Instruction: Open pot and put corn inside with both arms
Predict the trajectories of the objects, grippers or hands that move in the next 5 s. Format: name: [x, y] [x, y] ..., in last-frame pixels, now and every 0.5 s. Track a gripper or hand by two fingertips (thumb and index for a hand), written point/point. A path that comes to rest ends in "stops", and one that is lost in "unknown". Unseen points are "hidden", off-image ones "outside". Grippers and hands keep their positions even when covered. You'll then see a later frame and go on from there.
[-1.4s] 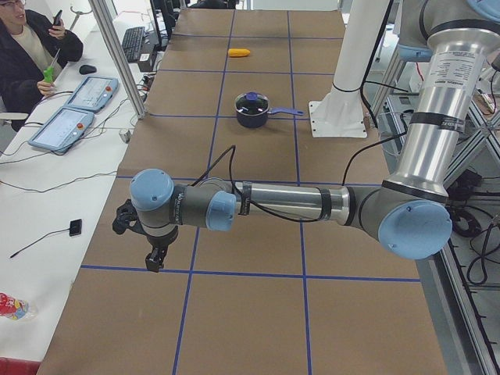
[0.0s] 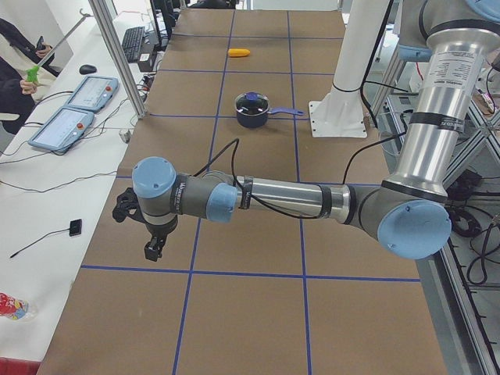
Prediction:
human hand on the left: [30, 83]/[37, 87] [33, 78]/[39, 83] [35, 72]/[42, 79] [34, 67]/[41, 74] [24, 60]/[31, 67] [21, 56]/[31, 61] [21, 54]/[34, 56] [21, 53]/[35, 54] [20, 53]/[33, 54] stops
human hand on the right: [47, 47]/[38, 52] [45, 52]/[36, 56] [43, 57]/[34, 60] [41, 61]/[33, 63] outside outside outside outside outside outside outside
robot's left gripper: [158, 255]/[172, 227] [172, 212]/[181, 188] [207, 158]/[209, 137] [240, 116]/[239, 99] [256, 101]/[254, 86] [260, 95]/[257, 81] [258, 94]/[255, 81] [252, 94]/[250, 81] [249, 97]/[246, 84] [246, 102]/[244, 89] [249, 104]/[246, 91]
robot's right gripper: [228, 8]/[229, 3] [227, 15]/[227, 11] [221, 31]/[222, 25] [226, 42]/[226, 36] [232, 49]/[232, 43] [238, 54]/[237, 47] [240, 57]/[238, 49] [240, 57]/[239, 52] [239, 57]/[239, 53] [237, 54]/[236, 50] [234, 49]/[234, 46]

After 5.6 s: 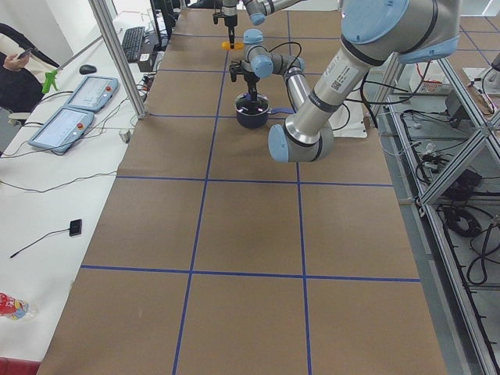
glass lid with blue knob: [252, 102] [252, 102] [247, 108] [242, 115] [232, 136] [218, 172] [222, 194] [230, 214] [235, 226] stops
yellow corn cob: [233, 45] [233, 45] [231, 47] [229, 50] [232, 56] [239, 67] [247, 76] [255, 84] [259, 91] [256, 98] [253, 105]
robot's left gripper: [252, 105]/[250, 93] [253, 105]/[251, 95] [254, 97]/[253, 88] [245, 106]/[246, 96] [231, 135]/[234, 125] [215, 172]/[220, 161] [216, 203]/[222, 190] [229, 223]/[235, 209] [233, 228]/[238, 214] stops
robot's right gripper: [234, 49]/[233, 46] [233, 49]/[233, 46] [231, 49]/[231, 46] [227, 51]/[228, 48] [230, 59]/[232, 56] [237, 71]/[239, 68] [250, 80]/[252, 76] [257, 87]/[259, 83] [258, 95]/[259, 90] [254, 102]/[256, 97] [251, 104]/[253, 100]

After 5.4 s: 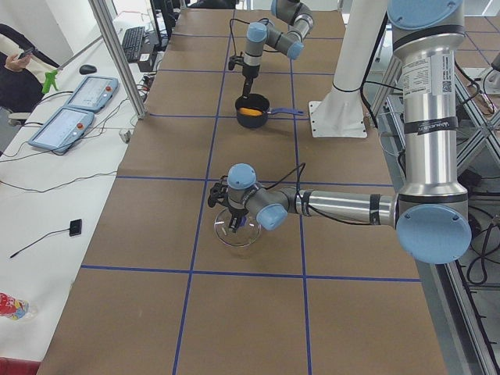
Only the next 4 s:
human hand on the left: [19, 55]/[31, 55] [20, 55]/[32, 55] [20, 55]/[34, 55] [24, 56]/[37, 57] [36, 59]/[47, 61] [47, 61]/[56, 66] [52, 65]/[60, 71] [45, 73]/[52, 78] [37, 80]/[43, 85]
human hand on the right: outside outside outside [58, 52]/[63, 58] [51, 50]/[50, 55] [45, 48]/[37, 53] [38, 46]/[26, 51] [31, 45]/[20, 51] [25, 43]/[15, 51]
robot's left gripper: [235, 229]/[240, 215] [234, 229]/[240, 215] [232, 230]/[238, 216] [232, 231]/[238, 216] [230, 227]/[238, 208] [215, 227]/[225, 206] [184, 231]/[199, 209] [175, 245]/[191, 220] [178, 264]/[193, 237]
robot's right gripper: [246, 102]/[248, 95] [241, 99]/[244, 89] [239, 97]/[243, 88] [239, 97]/[242, 87] [233, 88]/[236, 79] [218, 54]/[220, 47] [216, 28]/[215, 21] [219, 13]/[217, 7] [220, 10]/[219, 4]

